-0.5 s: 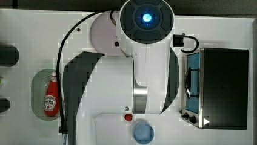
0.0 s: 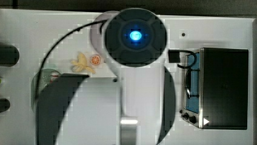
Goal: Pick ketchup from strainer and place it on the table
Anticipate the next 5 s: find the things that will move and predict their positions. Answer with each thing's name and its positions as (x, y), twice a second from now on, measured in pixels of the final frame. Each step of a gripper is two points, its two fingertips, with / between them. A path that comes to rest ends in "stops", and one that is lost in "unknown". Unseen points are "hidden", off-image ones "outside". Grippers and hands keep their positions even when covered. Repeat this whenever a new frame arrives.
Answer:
red ketchup bottle: (52, 96) (52, 96) (52, 96) (52, 96) (52, 96) (52, 96) (53, 96) (50, 93) (43, 83) (46, 59) (92, 34)
gripper: (142, 78)/(120, 59) (85, 77)/(59, 66) (32, 104)/(7, 104) (40, 106)/(18, 107) (53, 102)/(33, 101) (57, 105)/(39, 104) (59, 102)/(46, 101) (57, 103)/(45, 102) (42, 96)/(27, 93) (45, 73)/(28, 70) (114, 53)/(100, 46)

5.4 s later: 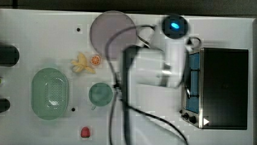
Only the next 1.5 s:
gripper: (161, 65)/(149, 58) (165, 83)/(154, 77) (144, 85)/(130, 80) (147, 75)/(130, 69)

